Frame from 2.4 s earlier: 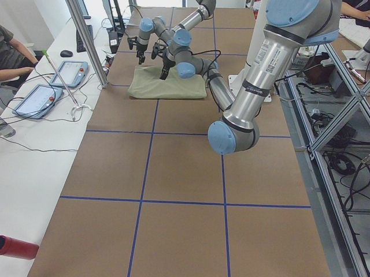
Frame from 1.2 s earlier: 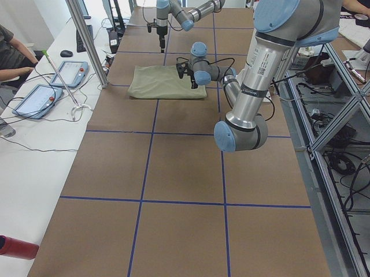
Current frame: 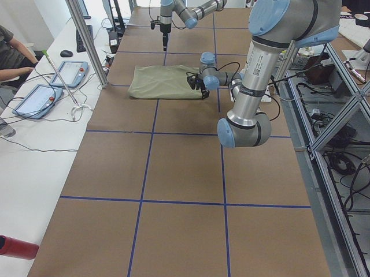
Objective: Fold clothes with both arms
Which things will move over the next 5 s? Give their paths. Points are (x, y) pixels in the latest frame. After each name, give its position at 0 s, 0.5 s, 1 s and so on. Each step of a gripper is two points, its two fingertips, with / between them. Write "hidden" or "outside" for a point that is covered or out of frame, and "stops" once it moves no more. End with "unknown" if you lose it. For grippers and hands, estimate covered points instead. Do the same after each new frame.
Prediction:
robot's left gripper: (203, 99)/(197, 90) (203, 98)/(199, 91) (202, 97)/(200, 94) (203, 97)/(201, 94) (204, 96)/(203, 95) (205, 90)/(205, 89) stops
robot's right gripper: (165, 51)/(165, 46) (165, 51)/(165, 46) (165, 51)/(165, 46) (165, 51)/(165, 46) (165, 51)/(166, 46) (175, 54)/(177, 50) (193, 65)/(198, 61) (199, 69)/(205, 64) (201, 73)/(207, 67) stops

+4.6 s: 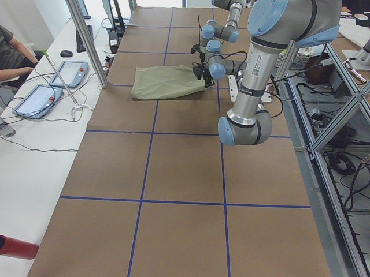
olive green garment: (169, 82) (169, 82) (169, 82) (169, 82) (169, 82) (169, 82) (169, 82) (170, 82) (175, 82) (182, 83) (182, 83)
robot's left gripper: (206, 87)/(206, 87) (206, 87)/(206, 87) (206, 87)/(206, 87) (206, 87)/(206, 87) (206, 87)/(206, 87) (206, 87)/(206, 87) (206, 87)/(206, 87) (206, 87)/(206, 87) (207, 86)/(207, 86) (220, 83)/(220, 83) (230, 76)/(230, 76)
robot's right gripper: (200, 75)/(206, 69) (200, 75)/(206, 69) (202, 75)/(204, 72) (201, 75)/(205, 71) (201, 75)/(206, 69) (201, 76)/(207, 70) (202, 75)/(206, 72) (204, 74)/(204, 74) (203, 72)/(204, 72) (209, 69)/(210, 69) (219, 65)/(219, 65)

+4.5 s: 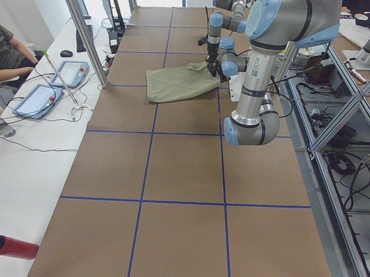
robot's left gripper: (220, 83)/(220, 83) (230, 76)/(230, 76) (225, 75)/(225, 75) (206, 75)/(206, 75) (188, 80)/(187, 80) (177, 86)/(177, 86) (166, 93)/(164, 90) (155, 101)/(151, 90) (147, 105)/(145, 93) (138, 115)/(138, 103) (135, 120)/(135, 106)
robot's right gripper: (209, 69)/(209, 69) (219, 65)/(219, 65) (218, 64)/(218, 63) (199, 60)/(200, 60) (178, 64)/(178, 64) (168, 70)/(169, 70) (167, 73)/(168, 73) (156, 72)/(164, 70) (158, 73)/(166, 70) (169, 80)/(173, 73) (172, 84)/(172, 76)

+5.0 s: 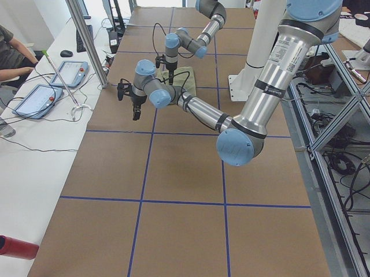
robot's left gripper: (135, 120)/(135, 106) (132, 120)/(132, 107) (131, 121)/(131, 107) (127, 127)/(130, 113) (121, 152)/(129, 137) (121, 179)/(134, 163) (128, 193)/(143, 178) (127, 202)/(143, 186) (140, 210)/(149, 190) (151, 204)/(157, 184) (152, 204)/(157, 184)
robot's right gripper: (172, 85)/(172, 77) (162, 88)/(163, 80) (150, 84)/(150, 76) (146, 68)/(146, 61) (153, 38)/(153, 32) (163, 18)/(161, 13) (174, 7)/(172, 2) (181, 8)/(179, 3) (181, 7)/(180, 2) stops

